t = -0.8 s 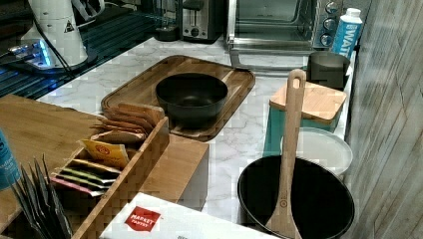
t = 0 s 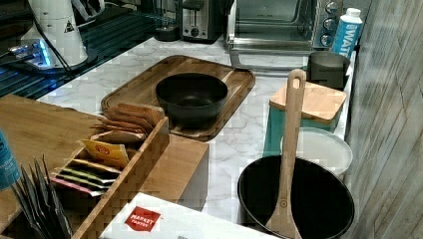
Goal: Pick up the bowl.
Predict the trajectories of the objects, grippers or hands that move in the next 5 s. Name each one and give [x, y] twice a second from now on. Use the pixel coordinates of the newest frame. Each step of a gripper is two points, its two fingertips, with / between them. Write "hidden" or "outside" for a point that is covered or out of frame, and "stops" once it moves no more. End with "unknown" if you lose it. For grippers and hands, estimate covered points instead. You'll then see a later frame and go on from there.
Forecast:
black bowl: [192, 99] [192, 99] [192, 99] [192, 99] [192, 99] [192, 99] [192, 99] [191, 99] [188, 97] [183, 92] [206, 66]
black robot gripper: outside outside [126, 18]/[166, 13] [127, 42]/[167, 36] [127, 58]/[168, 51] [128, 74]/[168, 67] [128, 90]/[169, 83] [137, 99]/[166, 94] [144, 102]/[160, 99] [146, 96]/[152, 94] [171, 70]/[175, 69]

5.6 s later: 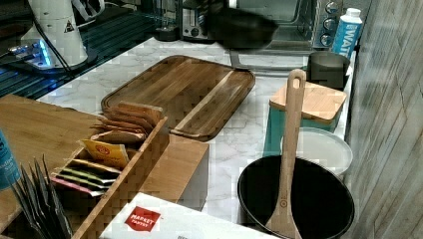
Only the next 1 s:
black bowl: [242, 28] [248, 11] [251, 1]

